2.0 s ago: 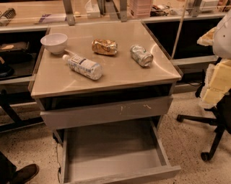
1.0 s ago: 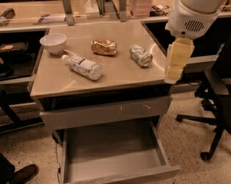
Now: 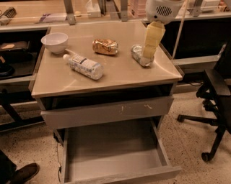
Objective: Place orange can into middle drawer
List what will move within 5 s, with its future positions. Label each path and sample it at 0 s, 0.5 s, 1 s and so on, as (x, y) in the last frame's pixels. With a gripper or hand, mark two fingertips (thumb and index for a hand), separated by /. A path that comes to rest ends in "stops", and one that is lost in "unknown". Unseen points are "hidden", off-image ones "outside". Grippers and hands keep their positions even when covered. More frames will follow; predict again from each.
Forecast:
robot gripper with yellow fingers: (145, 63)/(149, 22) (130, 54)/(134, 18) (117, 51)/(120, 19) (108, 50)/(111, 21) (104, 51)/(106, 23) (105, 52)/(108, 26) (107, 54)/(109, 28) (106, 56)/(107, 30) (104, 55)/(106, 30) (103, 57)/(104, 32) (102, 62)/(103, 36)
human hand: outside outside outside outside (1, 74)/(3, 62) (5, 71)/(3, 62) (8, 69)/(3, 61) outside outside (4, 62)/(1, 58) (7, 67)/(4, 60)

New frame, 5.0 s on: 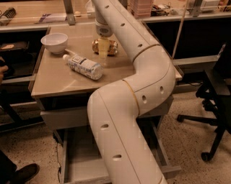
orange can: (105, 47) (105, 49) (104, 51) (105, 50) (104, 48) (108, 40) (112, 33) (108, 27) (111, 31) (117, 38) (123, 54)
robot gripper with yellow fingers: (102, 62)/(103, 36) (103, 62)/(104, 39) (104, 63)/(104, 42) (104, 59)/(104, 44) (104, 56)/(104, 43) (107, 49)/(108, 36) (110, 42)/(112, 29) (106, 38)/(109, 24) (108, 42)/(112, 27) (113, 50)/(118, 35) (118, 65)/(123, 49)

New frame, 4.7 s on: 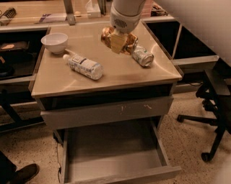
orange can: (119, 41) (124, 60) (128, 77) (131, 94) (132, 109) (132, 123) (130, 132) (129, 140) (127, 145) (124, 150) (121, 153)
robot gripper with yellow fingers: (115, 52)/(120, 37) (119, 71)/(124, 56) (122, 88)/(128, 73) (124, 104)/(131, 89) (125, 119)/(133, 105) (125, 131)/(133, 118) (123, 140)/(131, 128) (122, 146)/(130, 136) (120, 150)/(128, 141) (117, 155)/(126, 147) (114, 157)/(123, 150)

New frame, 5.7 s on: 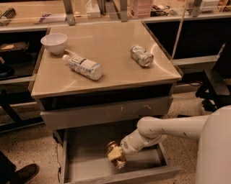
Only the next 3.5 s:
orange can: (117, 155) (115, 154) (115, 155) (115, 157) (116, 158) (116, 158) (114, 160) (112, 162)
robot gripper with yellow fingers: (109, 158)/(119, 151) (108, 157)/(118, 150) (108, 158)/(118, 152) (108, 160)/(118, 154) (108, 160)/(118, 155) (109, 160)/(119, 155) (105, 159)/(121, 153) (102, 158)/(123, 151)

